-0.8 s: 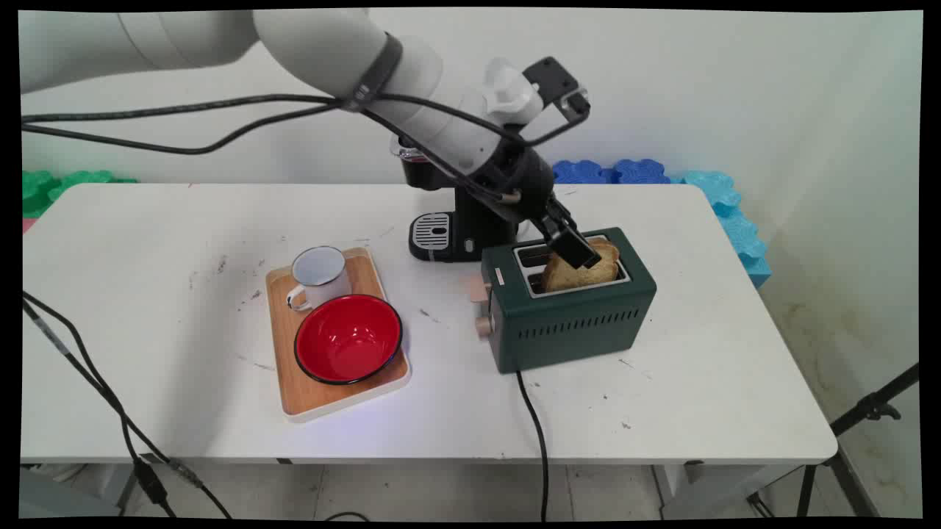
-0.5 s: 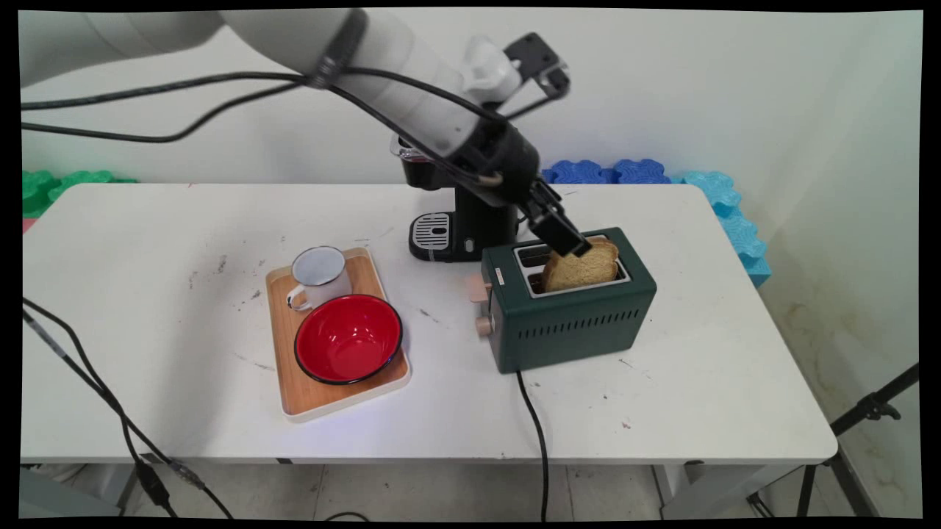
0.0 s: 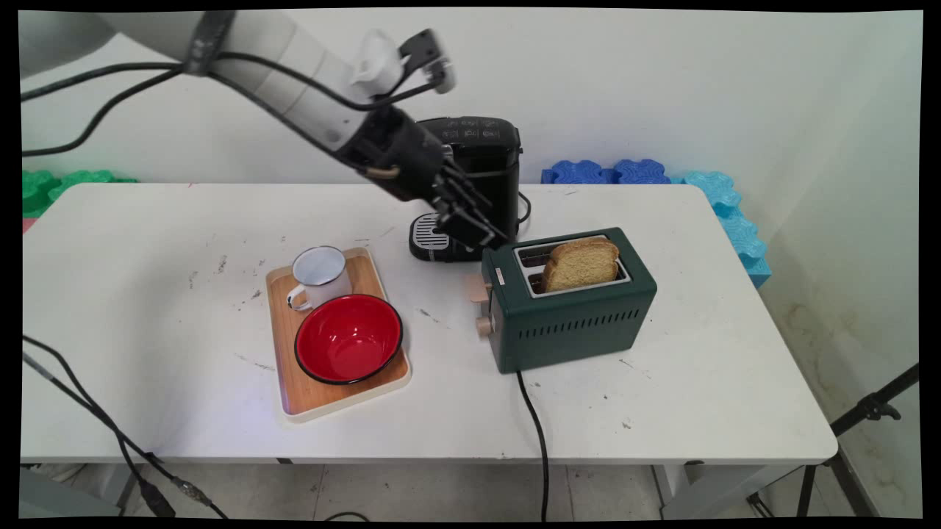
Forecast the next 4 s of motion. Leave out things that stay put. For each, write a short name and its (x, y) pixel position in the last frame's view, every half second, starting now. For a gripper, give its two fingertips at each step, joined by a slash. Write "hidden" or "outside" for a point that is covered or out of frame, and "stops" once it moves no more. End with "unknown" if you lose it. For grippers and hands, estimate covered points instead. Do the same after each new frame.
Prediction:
slice of bread: (581, 269) (581, 269) (581, 269) (581, 269) (581, 271) (580, 277) (579, 282) (579, 285) (579, 291)
beige toaster lever: (478, 288) (478, 288) (478, 288) (478, 289) (478, 291) (478, 297) (478, 303) (479, 307) (479, 312)
robot gripper: (498, 247)/(506, 240) (476, 260)/(483, 252) (459, 273)/(466, 265) (464, 283)/(471, 276) (471, 289)/(478, 282) (473, 295)/(480, 288) (473, 302)/(481, 294) stops

